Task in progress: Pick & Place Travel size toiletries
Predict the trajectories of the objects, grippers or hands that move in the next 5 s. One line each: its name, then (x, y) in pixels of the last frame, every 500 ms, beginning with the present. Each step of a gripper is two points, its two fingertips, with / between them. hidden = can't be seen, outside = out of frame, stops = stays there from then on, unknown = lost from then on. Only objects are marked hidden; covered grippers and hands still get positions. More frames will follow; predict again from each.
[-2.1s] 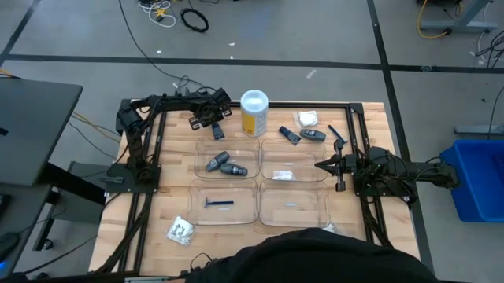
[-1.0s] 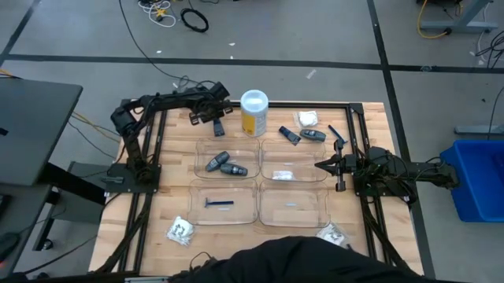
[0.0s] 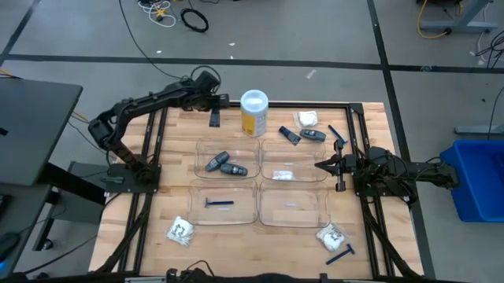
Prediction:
dark blue toiletry tube: (215, 117) (218, 120) (218, 118) (221, 122) (230, 133) (240, 137) (253, 130) (261, 118) (268, 119) (267, 115) (268, 111)
robot's left gripper: (213, 106)/(219, 106) (219, 109)/(225, 111) (220, 103)/(225, 105) (225, 109)/(229, 113) (233, 125)/(237, 130) (245, 132)/(248, 138) (256, 121)/(258, 128) (261, 106)/(265, 112) (267, 107)/(271, 112) (265, 103)/(270, 107) (265, 98)/(269, 102)
robot's right gripper: (315, 165)/(315, 164) (315, 165)/(315, 164) (315, 165)/(315, 164) (315, 165)/(315, 164) (315, 165)/(315, 164) (315, 165)/(315, 164) (315, 165)/(315, 164) (315, 165)/(315, 164) (315, 164)/(315, 163) (316, 165)/(316, 164) (318, 152)/(318, 152)

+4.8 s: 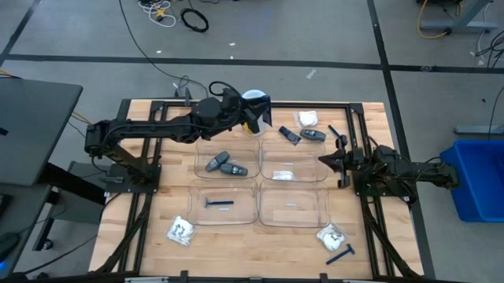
robot's left gripper: (264, 98)/(269, 102) (266, 99)/(271, 103) (266, 96)/(270, 100) (266, 95)/(270, 99) (265, 94)/(270, 98) (265, 95)/(270, 99) (266, 101)/(271, 106) (269, 105)/(274, 110) stops
robot's right gripper: (318, 158)/(318, 158) (317, 149)/(317, 149) (310, 141)/(311, 140) (301, 137)/(301, 136) (292, 129)/(292, 128) (284, 128)/(288, 122) (278, 132)/(284, 123) (273, 127)/(280, 118) (267, 128)/(272, 121) (266, 127)/(270, 123) (267, 127)/(269, 125)

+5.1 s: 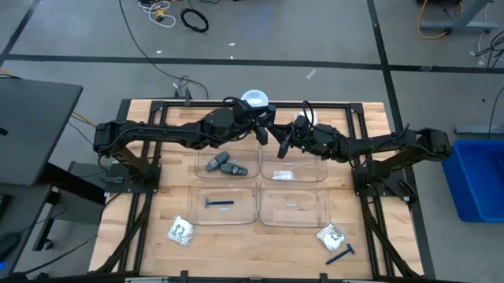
dark blue toiletry tube: (270, 118) (270, 118) (270, 118) (270, 118) (270, 119) (269, 125) (269, 133) (270, 141) (274, 150) (284, 158) (291, 162)
robot's left gripper: (269, 107)/(274, 112) (269, 107)/(274, 112) (269, 106)/(275, 113) (268, 105)/(276, 114) (263, 99)/(271, 108) (258, 97)/(267, 106) (260, 104)/(263, 111) (262, 115)/(263, 117) (263, 121)/(264, 122) stops
robot's right gripper: (267, 127)/(269, 125) (267, 127)/(269, 125) (268, 127)/(269, 125) (268, 127)/(269, 125) (268, 127)/(269, 126) (269, 134)/(270, 133) (271, 139)/(272, 138) (275, 148)/(275, 147) (279, 157)/(279, 157) (292, 164)/(292, 163) (301, 168)/(301, 167)

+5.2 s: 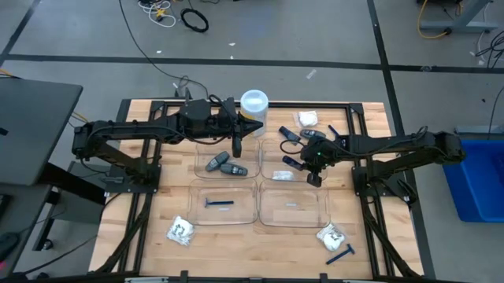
dark blue toiletry tube: (293, 163) (292, 163) (290, 160) (293, 178) (297, 196) (297, 201) (298, 207) (304, 217) stops
robot's left gripper: (262, 124)/(262, 124) (262, 124)/(262, 124) (262, 124)/(262, 124) (262, 124)/(262, 125) (262, 124)/(262, 125) (262, 124)/(262, 125) (262, 124)/(262, 125) (262, 124)/(262, 125) (259, 123)/(259, 123) (243, 122)/(243, 123) (224, 148)/(224, 148)
robot's right gripper: (301, 168)/(302, 167) (300, 167)/(300, 167) (297, 164)/(297, 164) (302, 185)/(302, 185) (306, 198)/(306, 197) (308, 202)/(308, 201) (309, 203)/(307, 200) (305, 201)/(302, 196) (296, 186)/(295, 182) (292, 149)/(292, 146) (292, 145)/(292, 143)

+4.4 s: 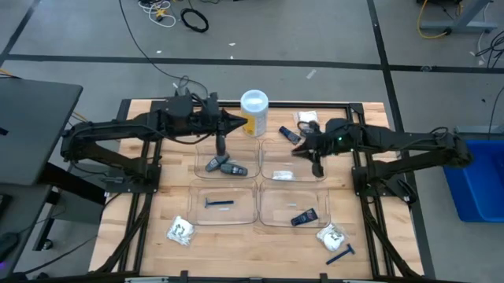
robot's left gripper: (247, 120)/(247, 121) (228, 139)/(228, 140) (210, 172)/(210, 174) (199, 188)/(199, 190) (189, 207)/(189, 208) (176, 222)/(176, 223) (171, 211)/(174, 216) (170, 211)/(175, 219) (174, 215)/(177, 224) (171, 206)/(173, 214) (176, 204)/(177, 211)
robot's right gripper: (292, 155)/(292, 152) (292, 145)/(292, 143) stops

